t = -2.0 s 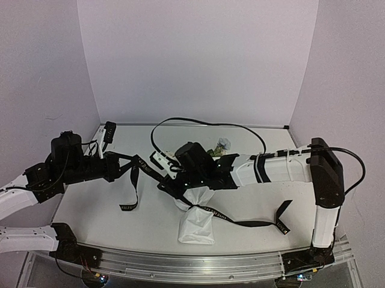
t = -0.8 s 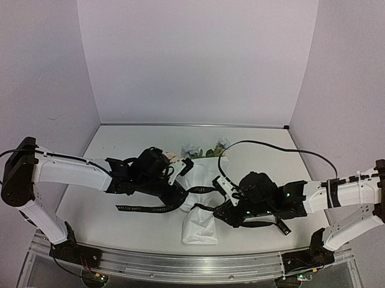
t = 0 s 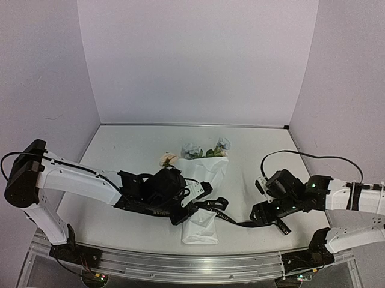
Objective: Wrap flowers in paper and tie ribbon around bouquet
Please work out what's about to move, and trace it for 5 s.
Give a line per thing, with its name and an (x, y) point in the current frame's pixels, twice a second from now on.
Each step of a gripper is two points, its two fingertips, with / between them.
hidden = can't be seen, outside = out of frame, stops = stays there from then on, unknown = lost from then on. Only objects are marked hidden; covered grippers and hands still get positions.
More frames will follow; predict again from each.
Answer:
left gripper: (199, 205)/(197, 208) (195, 203)/(193, 208) (193, 203)/(192, 208) (192, 203)/(191, 208) (192, 203)/(191, 208) (193, 203)/(191, 208) (196, 202)/(194, 208) (199, 201)/(196, 208) (210, 202)/(206, 209) (209, 205)/(206, 209) (200, 199)/(196, 204)
right gripper: (251, 213)/(251, 218) (231, 201)/(232, 208) (222, 197)/(225, 204) (220, 197)/(223, 204) (220, 199)/(223, 205) (223, 204)/(224, 207) (227, 208)/(229, 212) (232, 212)/(233, 217) (233, 221)/(235, 225) (234, 226)/(235, 230) (217, 229)/(218, 232)

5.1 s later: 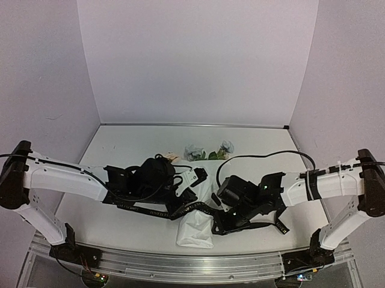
black printed ribbon: (207, 212) (204, 214) (204, 215) (204, 215) (201, 214) (200, 213) (201, 213) (201, 212) (200, 211) (197, 209) (194, 207)
left gripper: (198, 198)/(194, 203) (216, 202)/(212, 208) (230, 216)/(225, 222) (227, 215)/(221, 222) (222, 202)/(217, 208) (220, 195)/(216, 201) (220, 196)/(216, 201) (220, 196)/(216, 201) (224, 198)/(220, 203) (231, 202)/(228, 207) (238, 205)/(236, 212)
right gripper: (212, 229)/(214, 233) (255, 224)/(256, 229) (265, 224)/(266, 229) (263, 225)/(264, 229) (254, 225)/(256, 230) (251, 225)/(253, 229) (253, 223)/(256, 227) (255, 221)/(258, 225) (251, 213)/(254, 217) (239, 197)/(242, 200) (227, 181)/(229, 183)

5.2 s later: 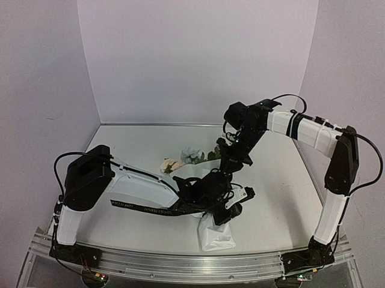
white paper-wrapped flower bouquet: (206, 193) (203, 195) stops
black printed ribbon: (193, 206) (189, 207) (185, 207) (186, 208) (188, 208) (190, 209) (191, 209) (193, 210) (195, 210) stops
left gripper: (242, 207)/(239, 214) (233, 211)/(231, 217) (226, 211)/(224, 217) (228, 212)/(228, 218) (223, 206)/(223, 211) (218, 200)/(217, 205) (213, 195)/(211, 198) (211, 198)/(208, 202) (209, 204)/(206, 208) (208, 205)/(206, 209) (206, 207)/(203, 210)
right gripper: (221, 173)/(224, 175) (217, 175)/(220, 177) (213, 176)/(215, 179) (212, 177)/(214, 179) (214, 184)/(217, 186) (217, 191)/(220, 192) (219, 198)/(223, 199) (218, 201)/(224, 203) (216, 204)/(223, 207) (216, 208)/(221, 210) (221, 200)/(224, 202)

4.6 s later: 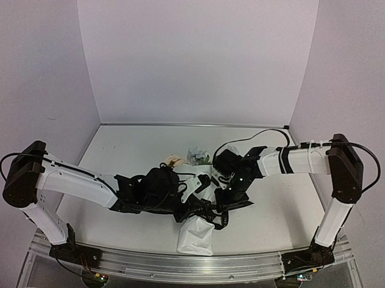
white paper-wrapped flower bouquet: (200, 197) (202, 196) (205, 196) (208, 195) stops
black printed ribbon: (195, 211) (198, 210) (202, 210) (204, 210) stops
left gripper: (208, 205)/(206, 209) (205, 207)/(203, 211) (199, 208)/(198, 212) (198, 211)/(199, 217) (201, 202)/(202, 208) (206, 189)/(207, 194) (209, 187)/(209, 192) (205, 186)/(205, 188) (202, 183)/(202, 185) (200, 185)/(200, 187) (198, 190)/(197, 192)
right gripper: (217, 209)/(221, 211) (222, 198)/(225, 200) (224, 188)/(226, 191) (219, 183)/(222, 187) (212, 183)/(215, 187) (209, 184)/(212, 188) (208, 185)/(211, 190) (207, 200)/(211, 206) (205, 217)/(208, 223) (200, 213)/(202, 217) (227, 212)/(228, 215)

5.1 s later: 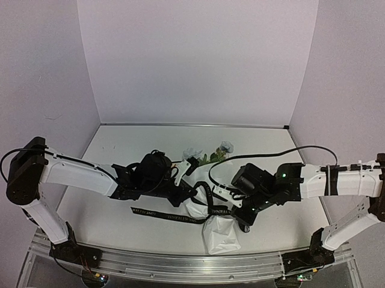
black printed ribbon: (205, 212) (208, 215) (206, 217) (203, 219) (201, 220) stops
left gripper: (197, 191)/(197, 193) (196, 197)/(195, 199) (200, 207)/(199, 211) (205, 216)/(203, 223) (206, 215)/(204, 222) (202, 202)/(201, 206) (199, 195)/(198, 199) (198, 202)/(196, 210) (197, 208)/(194, 219) (204, 206)/(201, 212) (208, 204)/(204, 209)
right gripper: (231, 212)/(232, 215) (231, 223)/(232, 226) (227, 219)/(229, 222) (224, 215)/(225, 218) (223, 214)/(224, 217) (224, 214)/(225, 217) (224, 215)/(225, 218) (221, 216)/(223, 219) (220, 217)/(221, 220) (221, 218)/(222, 221) (223, 221)/(225, 224)

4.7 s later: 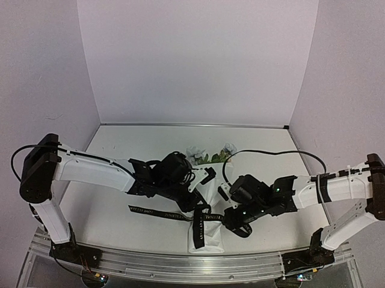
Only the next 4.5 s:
black printed ribbon: (199, 220) (199, 220) (199, 220) (199, 220) (199, 220) (200, 220) (196, 218) (192, 216) (192, 211) (191, 211)
left gripper: (208, 205)/(204, 209) (208, 204)/(205, 208) (208, 203)/(205, 206) (208, 202)/(206, 205) (207, 202)/(204, 205) (205, 202)/(203, 205) (205, 201)/(202, 204) (204, 200)/(202, 204) (203, 201)/(202, 204) (200, 195)/(199, 199)
right gripper: (222, 219)/(223, 222) (225, 223)/(226, 226) (228, 228)/(229, 231) (229, 230)/(231, 233) (227, 226)/(228, 229) (224, 222)/(225, 225) (216, 218)/(218, 221) (208, 212)/(210, 215) (202, 198)/(206, 204) (202, 197)/(207, 203)

